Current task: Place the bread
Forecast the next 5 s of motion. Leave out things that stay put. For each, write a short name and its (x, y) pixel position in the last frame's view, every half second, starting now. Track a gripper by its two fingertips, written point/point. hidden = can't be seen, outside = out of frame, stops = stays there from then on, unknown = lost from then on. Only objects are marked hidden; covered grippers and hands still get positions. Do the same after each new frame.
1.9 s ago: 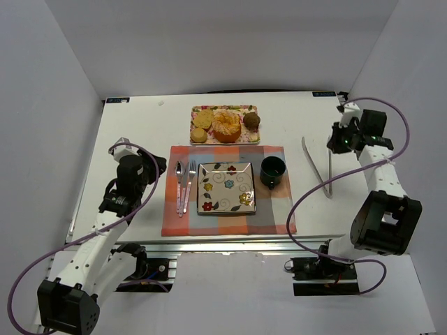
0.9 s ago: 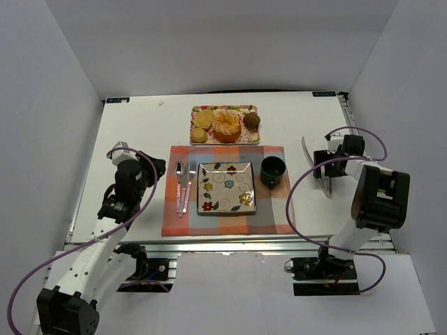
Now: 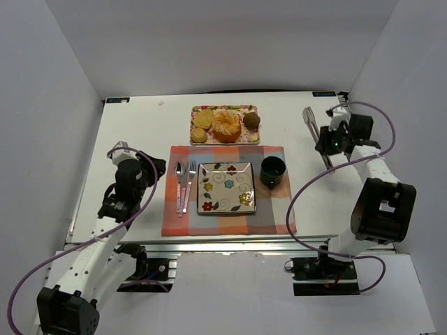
metal tongs: (317, 137) (284, 122) (250, 131) (244, 134) (244, 134) (244, 133) (249, 150) (256, 174) (257, 185) (254, 157) (262, 140)
large orange bread: (226, 127) (226, 127) (226, 127) (226, 127) (226, 127) (226, 127) (225, 145) (226, 169) (228, 180) stops
robot's right gripper: (316, 148)/(322, 146) (284, 128)/(292, 123) (249, 141)/(254, 132) (247, 139)/(252, 129) (246, 142)/(251, 134) (248, 138)/(250, 134) (252, 147)/(254, 143) (262, 184)/(263, 179) (261, 194)/(263, 181) (257, 155)/(263, 145) (270, 139)/(276, 130)

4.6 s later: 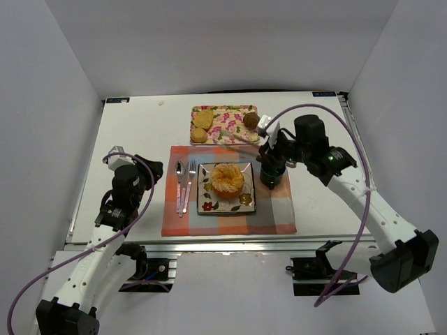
metal tongs: (254, 151) (263, 137) (267, 131) (267, 131) (266, 128) (261, 129) (235, 188) (238, 193) (242, 197) (239, 189) (279, 155)
small brown bread: (251, 121) (251, 121) (251, 121) (251, 120) (245, 116) (230, 117) (193, 191) (202, 195) (209, 198) stops
robot's right gripper: (257, 158)/(262, 148) (269, 140)/(276, 131) (269, 140)/(275, 130) (272, 134)/(278, 125) (274, 133)/(275, 131) (264, 136)/(266, 132) (240, 194)/(240, 190) (248, 195)/(247, 191) (251, 200)/(249, 189) (246, 194)/(244, 185) (289, 132)/(292, 130)

